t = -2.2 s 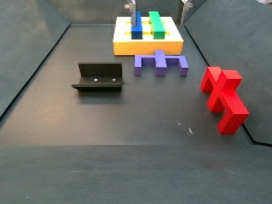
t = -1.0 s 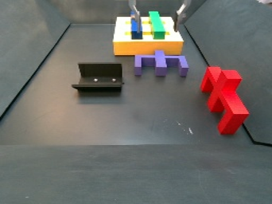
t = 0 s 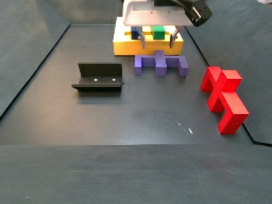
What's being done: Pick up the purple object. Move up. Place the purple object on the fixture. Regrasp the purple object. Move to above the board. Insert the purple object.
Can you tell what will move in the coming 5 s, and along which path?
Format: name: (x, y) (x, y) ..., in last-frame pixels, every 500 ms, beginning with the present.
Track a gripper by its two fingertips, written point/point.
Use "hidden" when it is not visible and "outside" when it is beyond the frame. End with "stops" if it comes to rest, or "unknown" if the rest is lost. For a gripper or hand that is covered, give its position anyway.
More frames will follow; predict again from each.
purple three-pronged block: (161, 63) (161, 63) (161, 63) (161, 64) (162, 64) (161, 66) (161, 64) (162, 55) (150, 45) (134, 33) (119, 21)
gripper: (143, 47)/(169, 46) (146, 54)/(171, 53) (148, 57)/(173, 56) (154, 56)/(165, 56) (153, 58)/(164, 58) (153, 60)/(165, 60) (152, 60)/(164, 60) (153, 46)/(166, 46) (142, 39)/(155, 39) (126, 19)/(140, 18) (111, 8)/(126, 7)

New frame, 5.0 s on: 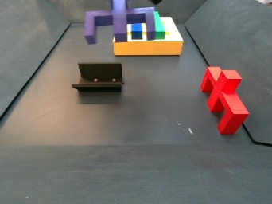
purple three-pronged block: (119, 21) (109, 38) (100, 57) (96, 66) (96, 67) (99, 68) stops
gripper: (111, 8)/(126, 7) (101, 24)/(115, 22) (93, 44)/(107, 44) (85, 51)/(99, 51) (89, 52)/(102, 52) (85, 51)/(111, 52) (78, 41)/(110, 42) (78, 40)/(110, 42) (79, 42)/(111, 42) (79, 40)/(112, 40) (75, 42)/(108, 43)

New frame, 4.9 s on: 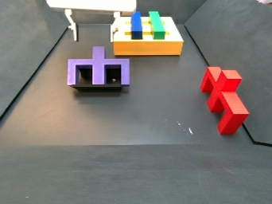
purple three-pronged block: (99, 68) (99, 68) (99, 68) (99, 68) (99, 68) (99, 67) (99, 66) (101, 65) (101, 59) (98, 36) hidden
gripper: (76, 40)/(109, 42) (78, 50)/(111, 51) (81, 51)/(114, 50) (81, 55)/(112, 53) (83, 57)/(113, 55) (88, 56)/(107, 55) (92, 55)/(105, 54) (94, 55)/(108, 53) (95, 54)/(109, 53) (87, 12)/(103, 10) outside

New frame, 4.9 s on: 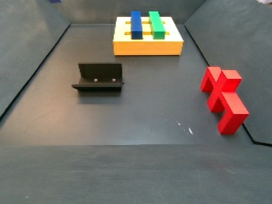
purple three-pronged block: hidden hidden hidden hidden hidden hidden (143, 2) (145, 3) (147, 4) (148, 6) (147, 8)

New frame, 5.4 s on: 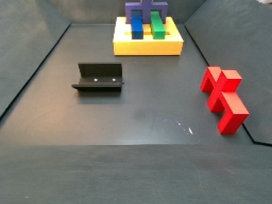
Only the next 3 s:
gripper: (141, 0)/outside (140, 0)/outside (140, 1)/(150, 1) (141, 1)/(151, 0) outside (141, 1)/(151, 1) (139, 7)/(149, 6)

